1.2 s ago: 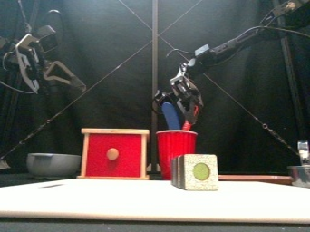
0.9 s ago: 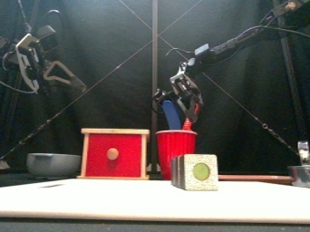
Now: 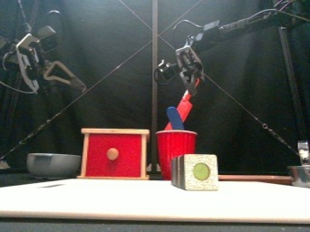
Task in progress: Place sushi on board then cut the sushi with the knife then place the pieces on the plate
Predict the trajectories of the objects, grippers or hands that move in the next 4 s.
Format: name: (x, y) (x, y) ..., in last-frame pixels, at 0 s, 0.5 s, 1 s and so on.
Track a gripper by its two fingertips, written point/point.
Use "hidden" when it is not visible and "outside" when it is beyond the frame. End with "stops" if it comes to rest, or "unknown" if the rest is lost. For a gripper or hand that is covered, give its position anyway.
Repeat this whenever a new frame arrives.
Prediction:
red plastic knife: (182, 110) (193, 80) (192, 55) (190, 61) (188, 72) (186, 83) (185, 89) (184, 96) (183, 101)
robot's left gripper: (77, 89)/(77, 89) (83, 80)/(83, 80) (88, 59)/(88, 59) (93, 46)/(91, 41) (112, 64)/(104, 47) (124, 89)/(119, 75) (137, 109)/(134, 99) (139, 111)/(137, 103) (141, 116)/(139, 109)
robot's right gripper: (187, 93)/(188, 95) (200, 66)/(201, 67) (210, 42)/(209, 45) (218, 54)/(217, 57) (216, 66)/(215, 69) (214, 74)/(213, 77) (213, 83)/(211, 86) stops

